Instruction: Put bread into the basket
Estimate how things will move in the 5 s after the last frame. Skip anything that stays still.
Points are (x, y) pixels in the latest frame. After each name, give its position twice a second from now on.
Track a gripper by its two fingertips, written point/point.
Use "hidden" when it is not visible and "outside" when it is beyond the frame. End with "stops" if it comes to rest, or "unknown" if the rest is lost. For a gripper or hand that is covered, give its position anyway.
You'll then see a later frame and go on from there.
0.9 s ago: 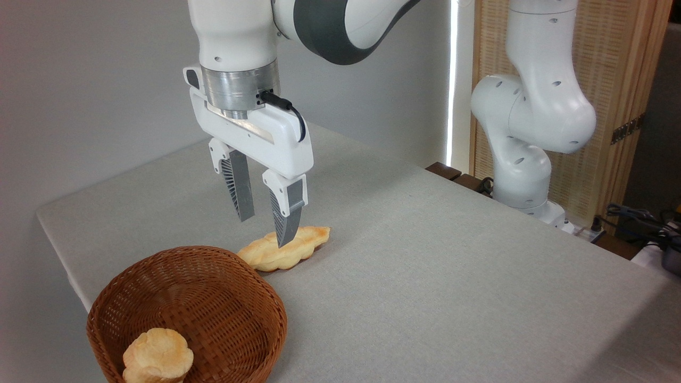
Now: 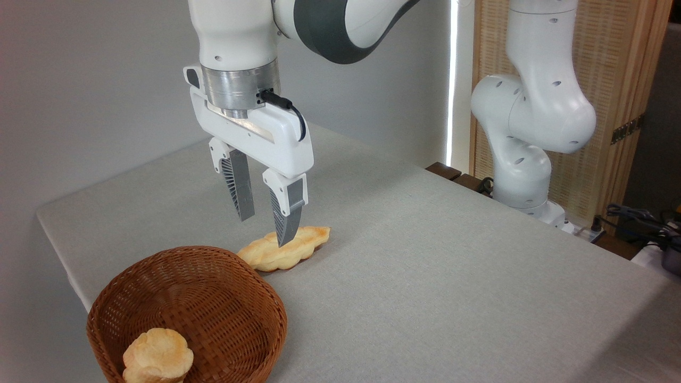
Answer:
long braided bread loaf: (281, 249) (281, 249) (281, 249) (281, 249) (281, 249) (281, 249) (281, 249) (281, 249) (275, 237) (267, 221) (217, 213)
robot gripper: (247, 218)/(285, 245) (248, 218)/(285, 245) (255, 215)/(287, 239) (273, 233)/(297, 256) (273, 234)/(295, 256) (272, 235)/(295, 258) (272, 238)/(294, 260) (272, 240)/(294, 262) (267, 226)/(287, 248) (261, 209)/(278, 229) (214, 198)/(232, 220)

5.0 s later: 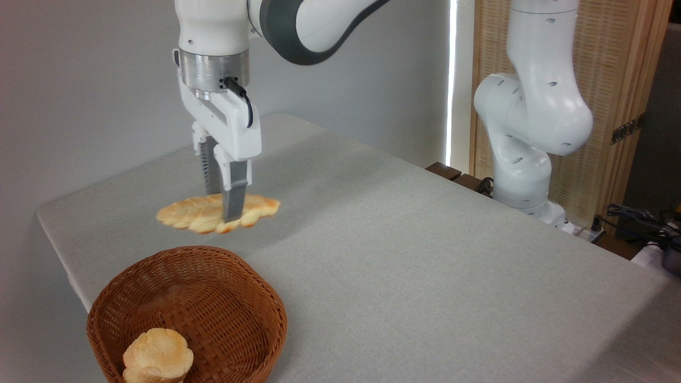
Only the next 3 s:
long braided bread loaf: (217, 213) (163, 244) (166, 257) (179, 291) (187, 312) stops
robot gripper: (214, 198)/(232, 220) (163, 229)/(182, 254) (164, 237)/(186, 270) (181, 239)/(207, 270) (211, 238)/(243, 263) (239, 234)/(278, 255) (242, 236)/(280, 257)

